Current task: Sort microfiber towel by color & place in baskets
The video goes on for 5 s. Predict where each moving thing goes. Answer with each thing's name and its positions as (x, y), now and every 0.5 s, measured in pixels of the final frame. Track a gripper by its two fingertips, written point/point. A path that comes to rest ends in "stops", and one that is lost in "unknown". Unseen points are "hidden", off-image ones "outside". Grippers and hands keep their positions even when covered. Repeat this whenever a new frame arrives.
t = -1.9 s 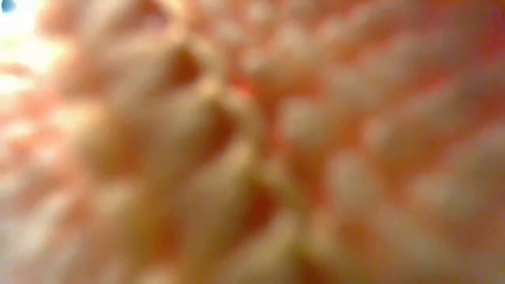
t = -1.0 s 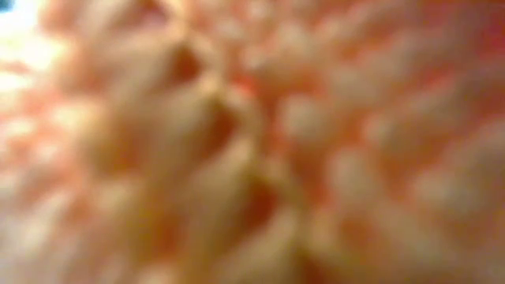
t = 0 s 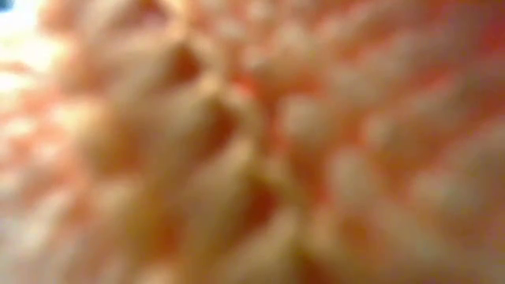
robot's left gripper: (254, 156)/(254, 156) (254, 156)/(254, 156) (266, 145)/(266, 145) (275, 136)/(276, 136) (268, 144)/(271, 142) (247, 189)/(252, 191) (265, 98)/(265, 98) (252, 19)/(252, 19) (262, 19)/(262, 19) outside (252, 17)/(254, 7)
robot's right gripper: (342, 102)/(342, 103) (342, 102)/(342, 103) (343, 103)/(343, 104) (344, 104)/(344, 105) (345, 106)/(346, 106) (344, 106)/(344, 106) (344, 105)/(344, 106) (297, 22)/(298, 31) (258, 27)/(262, 45) (254, 50)/(255, 53) (277, 54)/(277, 55)

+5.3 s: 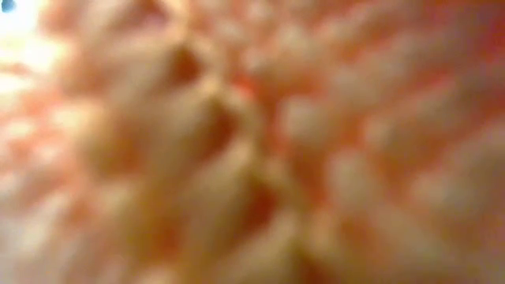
robot's left gripper: (237, 48)/(237, 41) (220, 89)/(220, 81) (226, 87)/(227, 79) stops
robot's right gripper: (317, 21)/(317, 21) outside outside outside outside outside outside outside outside outside outside

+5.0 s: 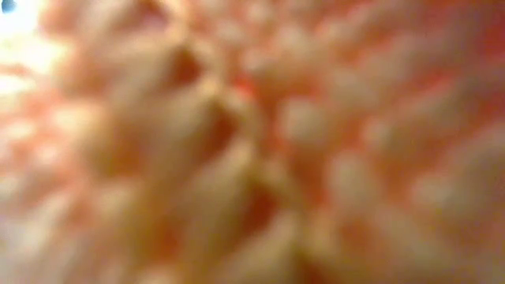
robot's left gripper: (228, 88)/(231, 81) (228, 86)/(229, 83) (202, 62)/(202, 62) (160, 40)/(160, 40) (147, 30)/(147, 30) stops
robot's right gripper: outside outside outside (424, 36)/(424, 36) (351, 30)/(351, 30) (324, 74)/(318, 81) (273, 143)/(266, 149) (326, 175)/(322, 176) outside outside outside

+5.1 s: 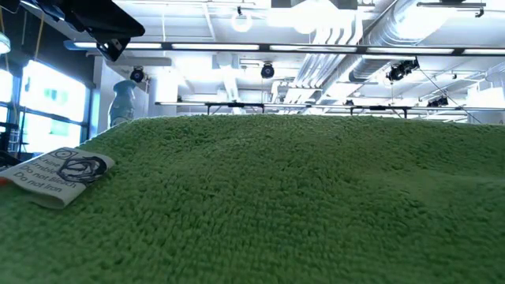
robot's left gripper: (144, 33)/(144, 33) (146, 35)/(146, 34) (147, 34)/(147, 34) (147, 34)/(147, 34) (147, 34)/(147, 34) (147, 34)/(147, 34) (148, 33)/(147, 33) (151, 37)/(150, 35) (172, 71)/(174, 64) (244, 94)/(251, 91) (271, 141)/(278, 140)
robot's right gripper: outside outside outside outside outside outside (493, 1)/(490, 9) (360, 52)/(361, 53) (350, 104)/(350, 104) (336, 110)/(336, 110) (360, 108)/(360, 108)

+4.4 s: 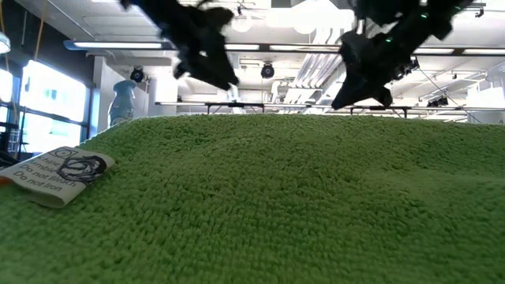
green microfiber towel: hidden hidden hidden hidden hidden (234, 116) (196, 78) (146, 67) (71, 61) (30, 83) (19, 100)
robot's left gripper: (231, 87)/(238, 84) (273, 131)/(280, 129) (259, 164)/(266, 164) (244, 171)/(249, 171) (244, 164)/(244, 164) (242, 58)/(242, 58) outside outside outside outside outside
robot's right gripper: (334, 115)/(334, 115) (359, 111)/(359, 111) (361, 108)/(361, 108) (362, 108)/(362, 108) (361, 109)/(361, 109) (362, 109)/(362, 109) (362, 109)/(362, 109) (362, 109)/(362, 109) (365, 109)/(365, 109) (372, 103)/(372, 103) (373, 100)/(373, 100)

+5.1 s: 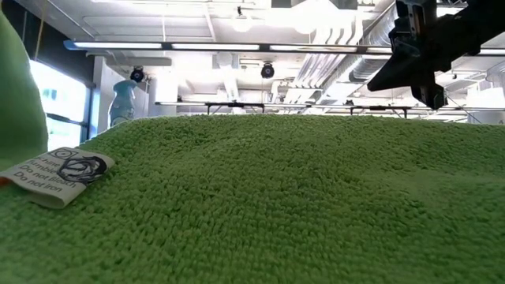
green microfiber towel: (18, 103) (17, 110) (16, 109) (15, 105) (14, 98) (13, 92) (12, 93) (13, 96) (14, 96) (16, 95) (17, 91)
robot's right gripper: (372, 100)/(372, 100) (371, 100)/(371, 100) (367, 105)/(367, 105) (360, 116)/(360, 116) (360, 116)/(360, 116) (360, 116)/(360, 116) (360, 116)/(360, 116) (360, 116)/(360, 116) (359, 116)/(359, 116) (361, 116)/(361, 116) (364, 116)/(364, 116)

